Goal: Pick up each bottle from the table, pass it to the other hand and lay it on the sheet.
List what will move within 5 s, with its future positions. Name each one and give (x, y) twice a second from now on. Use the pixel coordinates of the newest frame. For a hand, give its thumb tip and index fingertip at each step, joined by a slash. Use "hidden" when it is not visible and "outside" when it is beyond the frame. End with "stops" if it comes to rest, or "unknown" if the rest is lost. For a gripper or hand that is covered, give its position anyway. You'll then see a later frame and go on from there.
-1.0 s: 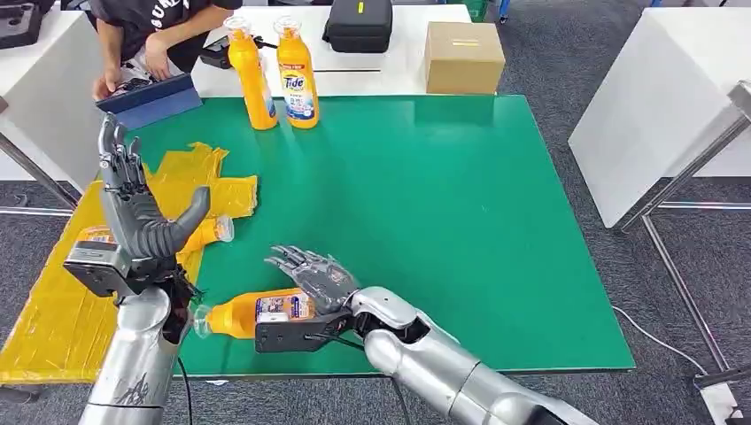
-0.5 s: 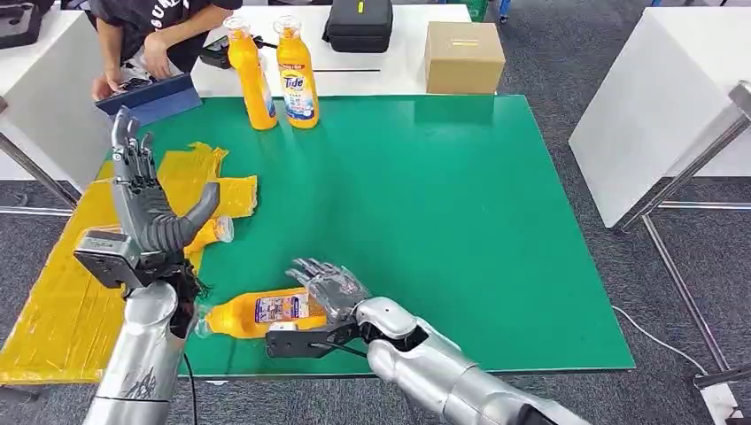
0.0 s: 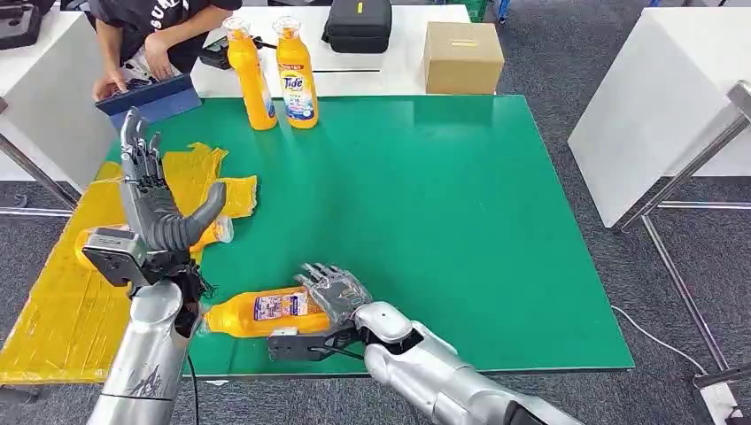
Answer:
orange detergent bottle: (265, 313) (263, 312) (261, 309) (316, 205) (359, 182) (351, 177) (335, 174) (291, 174) (269, 171) (260, 176) (253, 180)
left robot hand: (219, 186)/(133, 110) (221, 186)/(136, 110) (224, 187)/(141, 110) (150, 182)/(26, 128) (129, 186)/(42, 149) (185, 191)/(118, 148) (237, 194)/(189, 145) (275, 192)/(240, 136) (287, 186)/(263, 127) (278, 179)/(255, 121) (270, 174)/(248, 117)
right robot hand: (305, 330)/(296, 278) (301, 329)/(292, 282) (298, 328)/(290, 283) (343, 248)/(353, 197) (380, 234)/(399, 178) (372, 231)/(392, 174) (359, 230)/(379, 170) (331, 232)/(342, 167) (317, 230)/(323, 161) (305, 235)/(313, 166) (297, 238)/(304, 170)

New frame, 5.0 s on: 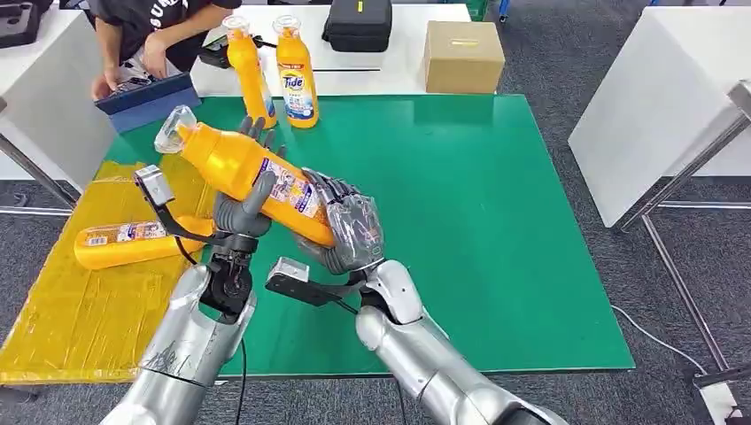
orange detergent bottle: (253, 180) (248, 178) (225, 172) (203, 165) (196, 181) (192, 209) (160, 237) (140, 245) (151, 249) (170, 256) (182, 261)
left robot hand: (270, 174)/(248, 117) (262, 169)/(249, 130) (248, 165)/(221, 128) (235, 161)/(193, 125) (214, 199)/(210, 148) (202, 240)/(232, 187) (183, 262)/(205, 217) (169, 269)/(183, 222) (179, 275)/(192, 220) (199, 271)/(209, 210) (222, 246)/(216, 175)
right robot hand: (297, 238)/(304, 170) (289, 238)/(298, 171) (299, 245)/(320, 173) (310, 251)/(342, 175) (383, 252)/(440, 181) (471, 250)/(558, 190) (545, 254)/(664, 207) (561, 257)/(685, 212) (554, 253)/(675, 206) (548, 250)/(664, 201) (532, 247)/(644, 194)

